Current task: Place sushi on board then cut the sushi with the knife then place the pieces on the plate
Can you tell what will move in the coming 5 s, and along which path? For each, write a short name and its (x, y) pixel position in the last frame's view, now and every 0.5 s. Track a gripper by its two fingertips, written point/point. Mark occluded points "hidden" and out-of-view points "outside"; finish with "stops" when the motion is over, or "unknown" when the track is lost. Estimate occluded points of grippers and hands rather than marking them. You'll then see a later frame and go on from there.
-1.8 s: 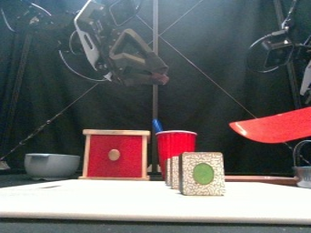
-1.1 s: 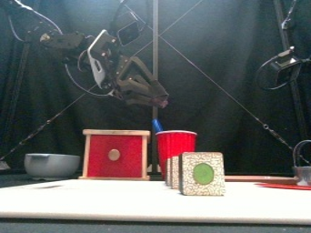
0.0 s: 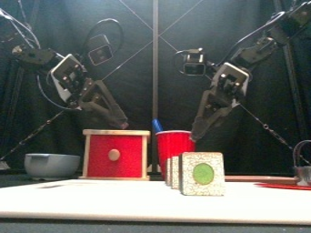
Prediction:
robot's left gripper: (120, 117)/(115, 109) (114, 123)/(108, 115) (111, 125)/(106, 118) (110, 127)/(105, 119) (110, 127)/(105, 120) (110, 128)/(106, 120) (110, 128)/(106, 121) (110, 128)/(106, 121) (110, 128)/(107, 121) (107, 131)/(103, 124) (107, 131)/(103, 124)
robot's right gripper: (198, 123)/(196, 131) (177, 138)/(177, 144) (178, 145)/(178, 152) (180, 160)/(179, 162) (206, 131)/(205, 135) (212, 150)/(215, 153) (212, 167)/(219, 169) (205, 139)/(209, 145) (188, 125)/(187, 135) (178, 135)/(176, 144) (179, 154)/(178, 158)

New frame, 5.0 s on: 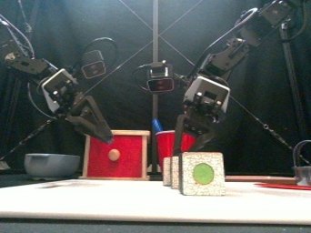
sushi piece with red centre: (187, 172) (187, 172) (187, 172) (187, 172) (187, 172) (187, 172) (187, 172) (193, 161) (219, 148) (247, 157) (260, 169)
sushi piece with green centre: (176, 172) (213, 156) (235, 162) (241, 171) stops
robot's left gripper: (107, 131)/(103, 124) (107, 131)/(103, 124) (105, 140)/(101, 134) (106, 141)/(103, 135) stops
robot's right gripper: (179, 154)/(178, 158) (206, 132)/(207, 137) (235, 153)/(238, 155) (236, 163)/(242, 164) (223, 142)/(228, 146) (208, 115)/(201, 127) (200, 132)/(192, 143) (186, 153)/(183, 158) (219, 135)/(220, 141) (245, 146)/(249, 149) (258, 165)/(263, 165)

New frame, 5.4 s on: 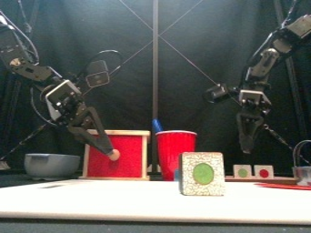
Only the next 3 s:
sushi piece with green centre: (202, 174) (202, 174) (202, 174) (201, 173) (214, 155) (231, 145) (238, 160)
robot's right gripper: (244, 141)/(247, 145) (218, 98)/(211, 115) (212, 109)/(200, 129) (211, 137)/(197, 153) (212, 130)/(207, 140) (234, 134)/(236, 137) (235, 156)/(239, 156)

